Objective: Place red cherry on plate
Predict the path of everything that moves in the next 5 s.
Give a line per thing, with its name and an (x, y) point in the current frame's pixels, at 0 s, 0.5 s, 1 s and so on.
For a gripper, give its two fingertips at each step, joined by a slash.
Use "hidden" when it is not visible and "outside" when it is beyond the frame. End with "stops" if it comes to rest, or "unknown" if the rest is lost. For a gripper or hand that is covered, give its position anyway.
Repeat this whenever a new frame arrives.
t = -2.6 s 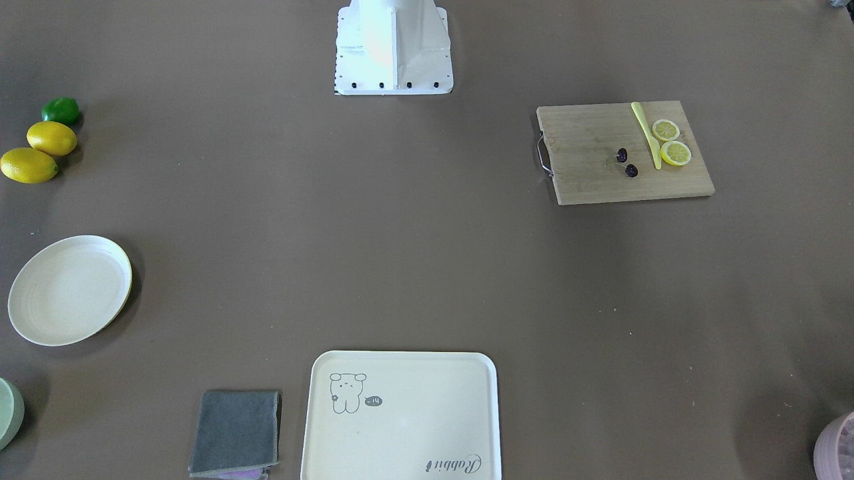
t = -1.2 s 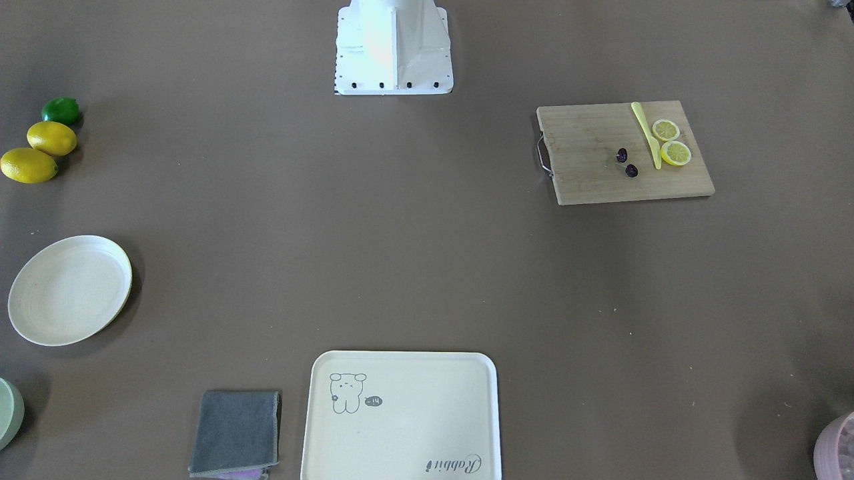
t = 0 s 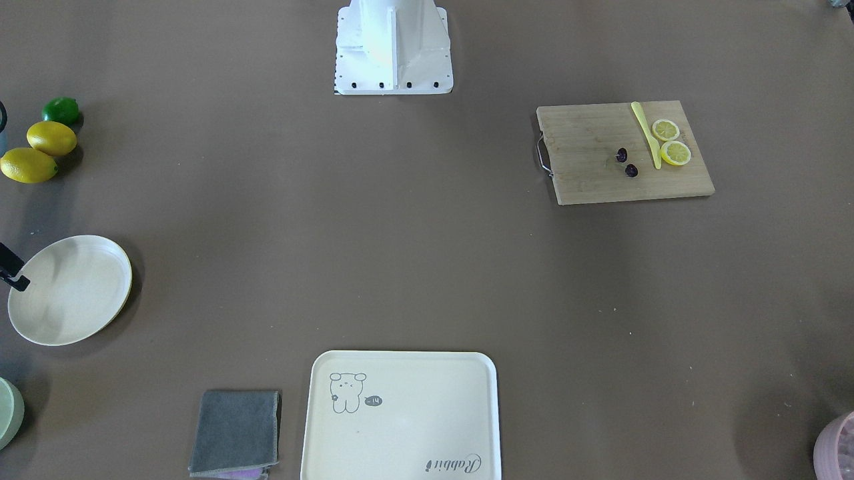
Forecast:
round cream plate: (71, 291) (71, 291) (80, 292) (140, 287) (285, 265) (379, 239) (408, 228) stops
left gripper: (25, 285)/(1, 292) (26, 285)/(11, 289) (34, 284)/(24, 287) (90, 278)/(81, 281) (238, 254)/(230, 256) (333, 225)/(326, 227) (315, 219)/(295, 223) (234, 231)/(192, 237) (154, 243)/(90, 250) outside outside
right gripper: outside outside outside outside outside outside outside outside (721, 141)/(767, 153) (688, 152)/(729, 161) (651, 165)/(686, 169)

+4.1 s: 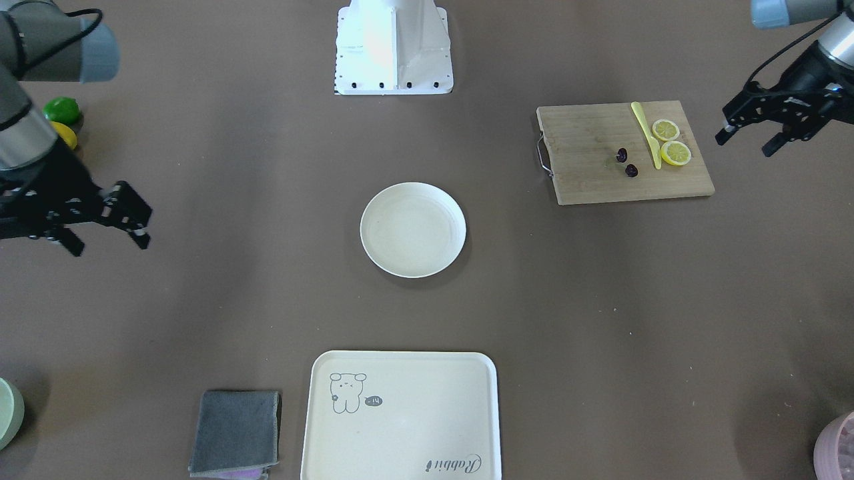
pair of dark red cherries: (626, 163) (626, 163) (626, 163) (627, 163) (629, 164) (629, 164) (613, 163) (554, 177) (491, 198) (441, 220) (418, 231)
right gripper: (721, 141)/(767, 153) (683, 154)/(724, 162) (646, 166)/(681, 170) (630, 172)/(657, 174) (632, 172)/(649, 174) (631, 172)/(640, 175) (616, 171)/(624, 175) (557, 186)/(565, 189) (493, 203)/(507, 204) (441, 216)/(470, 214) (487, 215)/(531, 212)

